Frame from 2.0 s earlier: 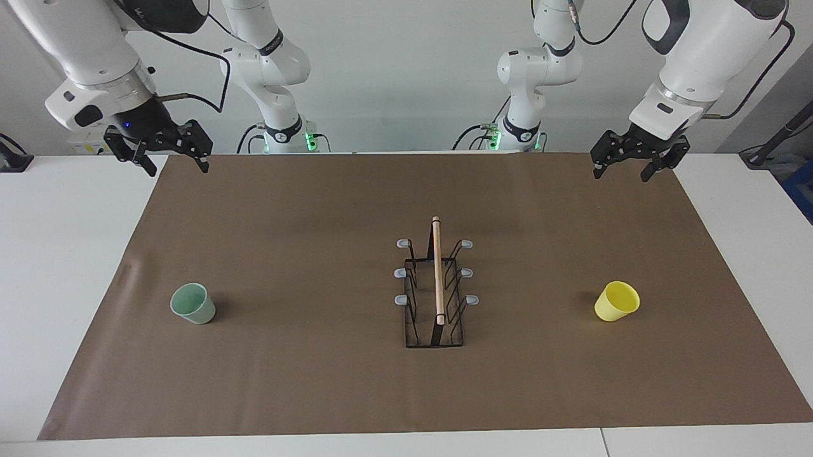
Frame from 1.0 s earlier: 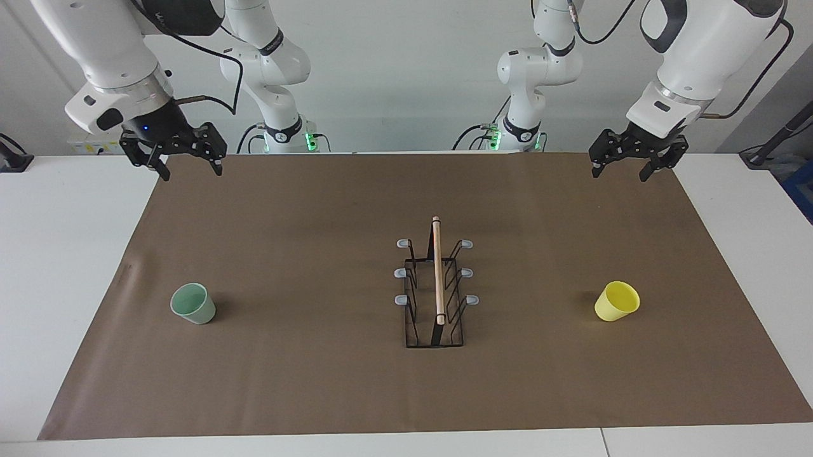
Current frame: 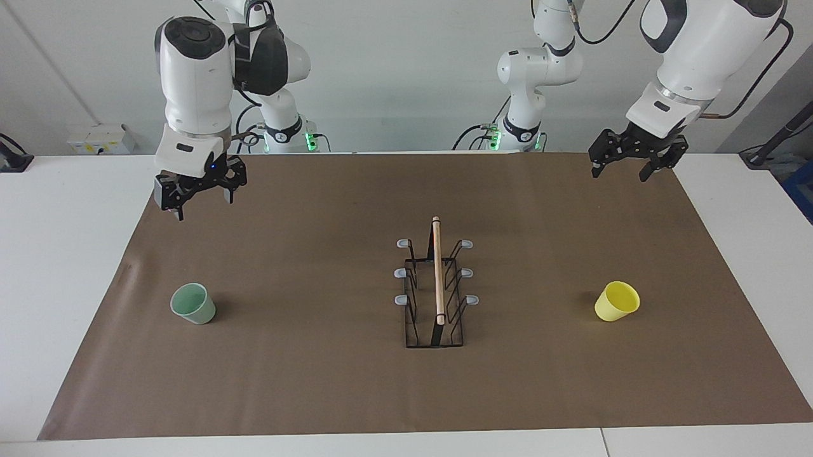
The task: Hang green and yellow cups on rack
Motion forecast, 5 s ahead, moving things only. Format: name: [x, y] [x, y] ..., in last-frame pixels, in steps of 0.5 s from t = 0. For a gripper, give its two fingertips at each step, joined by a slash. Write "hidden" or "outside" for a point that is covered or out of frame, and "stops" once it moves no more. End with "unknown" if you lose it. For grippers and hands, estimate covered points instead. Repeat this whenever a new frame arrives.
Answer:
green cup: [193, 303] [193, 303] [193, 303] [193, 303] [193, 303] [193, 303] [184, 300] [181, 300] [193, 286] [233, 274] [275, 258]
robot's left gripper: [598, 174]/[641, 177] [598, 174]/[641, 177] [597, 174]/[640, 177] [595, 187]/[637, 188] [597, 206]/[633, 202] [602, 232]/[631, 223] [611, 245]/[627, 227] [618, 251]/[625, 228] [659, 273]/[643, 242] [671, 287]/[644, 257] [652, 296]/[623, 269]
robot's right gripper: [181, 215]/[227, 200] [183, 234]/[201, 205] [254, 273]/[244, 243] [253, 296]/[241, 268] [234, 308]/[226, 283] [206, 316]/[197, 292] [197, 319]/[188, 298] [190, 320]/[184, 304] [205, 306]/[203, 291] [238, 300]/[238, 284] [283, 280]/[288, 261]

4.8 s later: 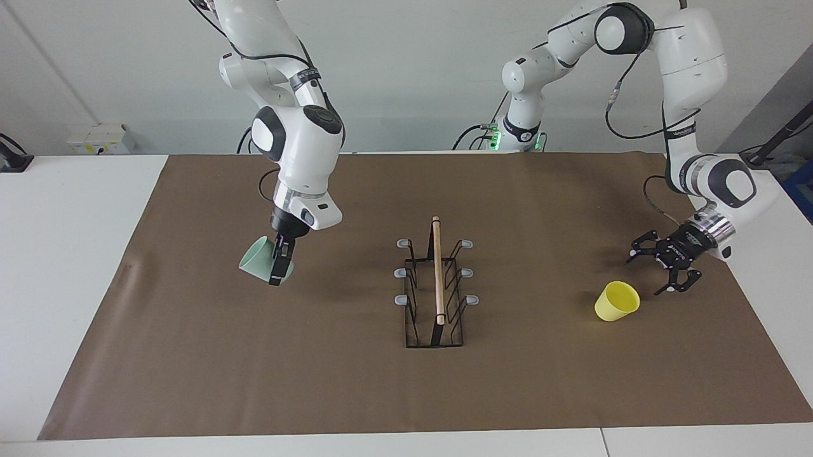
green cup: [264, 261] [291, 252] [326, 237] [356, 227] [385, 215] [400, 209] [407, 220] [409, 226] [409, 229] [408, 233] [408, 242]
yellow cup: [616, 301] [616, 301] [616, 301] [616, 301] [616, 301] [616, 301] [616, 303] [627, 306] [636, 307] [641, 306] [647, 302]
robot's left gripper: [658, 293]/[630, 266] [648, 301]/[617, 275] [640, 309]/[609, 284] [637, 315]/[605, 290] [634, 320]/[602, 295] [631, 323]/[598, 299] [623, 324]/[599, 307] [632, 325]/[607, 309] [647, 327]/[621, 311] [652, 326]/[629, 311] [659, 324]/[641, 309]
robot's right gripper: [273, 283]/[276, 264] [294, 276]/[302, 256] [329, 256]/[343, 235] [362, 252]/[380, 228] [387, 236]/[405, 210] [400, 224]/[418, 201] [410, 231]/[426, 210] [409, 240]/[426, 219] [410, 242]/[427, 221] [410, 248]/[426, 228] [411, 252]/[427, 232]

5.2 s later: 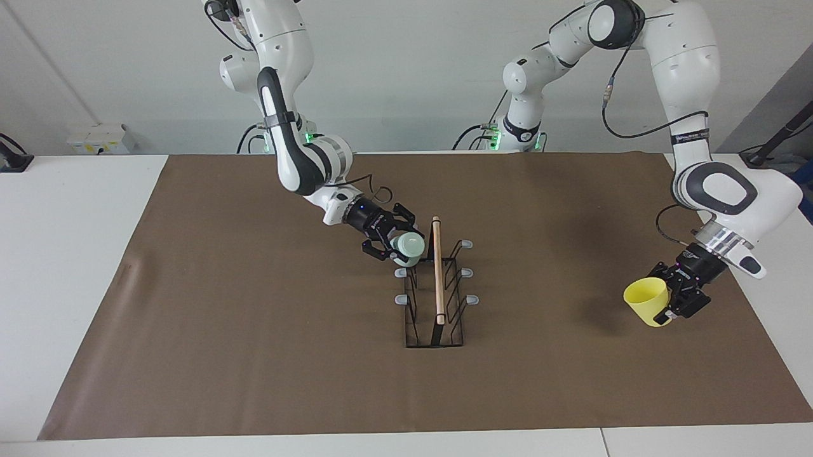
yellow cup: [649, 301] [649, 291] [643, 275] [638, 260] [634, 244] [641, 231] [629, 218] [595, 211] [531, 220] [497, 228] [482, 232]
robot's left gripper: [659, 322]/[643, 306] [656, 313]/[648, 295] [658, 294]/[658, 274] [649, 270]/[652, 246] [645, 260]/[644, 235] [655, 248]/[655, 221] [650, 236]/[646, 208] [592, 223]/[588, 197] [542, 234]/[540, 210] [509, 244]/[512, 221] [488, 247]/[492, 225]
robot's right gripper: [409, 259]/[424, 239] [404, 262]/[422, 238] [394, 267]/[416, 241] [376, 258]/[400, 235] [331, 276]/[352, 254] [289, 288]/[301, 268] [254, 288]/[249, 271] [241, 276]/[226, 256] [236, 245]/[231, 217] [210, 233]/[229, 201] [210, 207]/[243, 180]

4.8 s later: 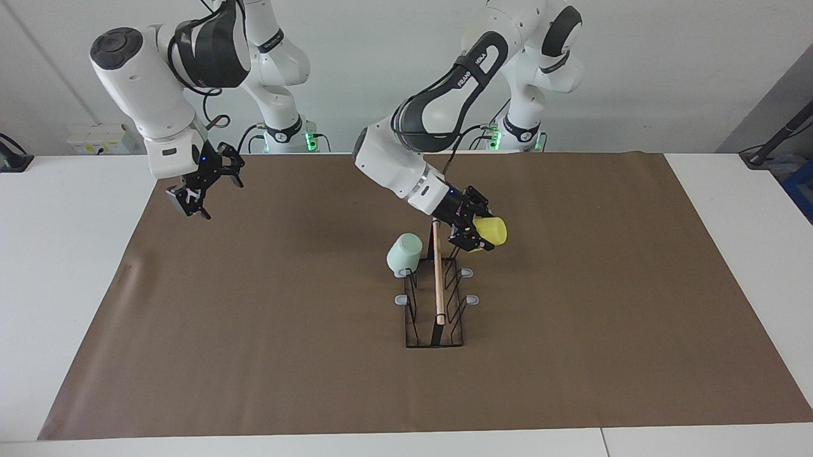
yellow cup: [485, 232] [478, 231] [474, 232] [474, 234] [481, 231] [476, 235] [469, 236] [464, 252] stops
robot's left gripper: [494, 248]/[499, 226] [483, 246]/[487, 225] [481, 247]/[485, 226] [481, 248]/[485, 227] [491, 243]/[493, 222] [485, 248]/[489, 226] [477, 249]/[482, 228] [476, 251]/[482, 221] [516, 261]/[519, 228] [595, 272]/[595, 236] [607, 283]/[624, 251]
robot's right gripper: [208, 216]/[238, 188] [217, 192]/[255, 171] [228, 182]/[270, 172] [214, 187]/[257, 179] [215, 200]/[257, 193] [217, 204]/[260, 196] [212, 205]/[255, 198] [213, 206]/[256, 199] [209, 206]/[252, 200] [205, 203]/[249, 197] [203, 200]/[247, 195]

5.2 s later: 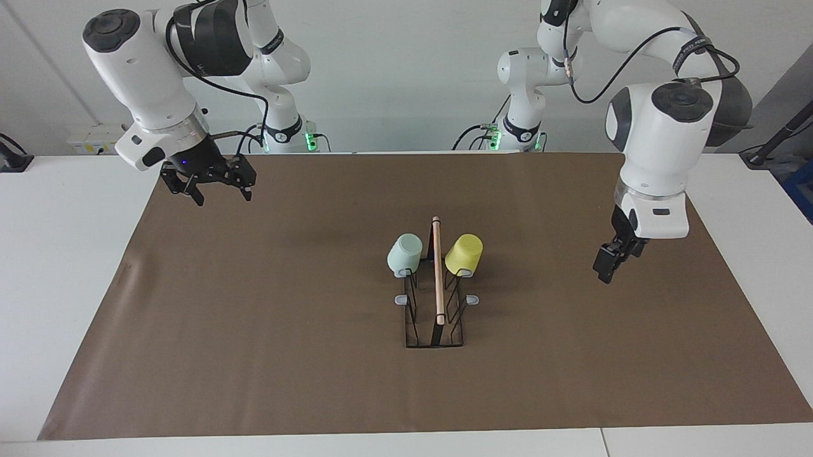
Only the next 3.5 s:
robot's left gripper: [607, 278]/[634, 254] [624, 226]/[666, 221] [596, 172]/[640, 172] [600, 168]/[644, 169] [598, 168]/[641, 169] [599, 161]/[642, 162] stops
robot's right gripper: [203, 202]/[247, 197] [203, 204]/[247, 199] [203, 204]/[247, 199] [203, 204]/[247, 199] [201, 202]/[246, 197] [198, 180]/[243, 175] [196, 161]/[242, 156] [198, 154]/[243, 149]

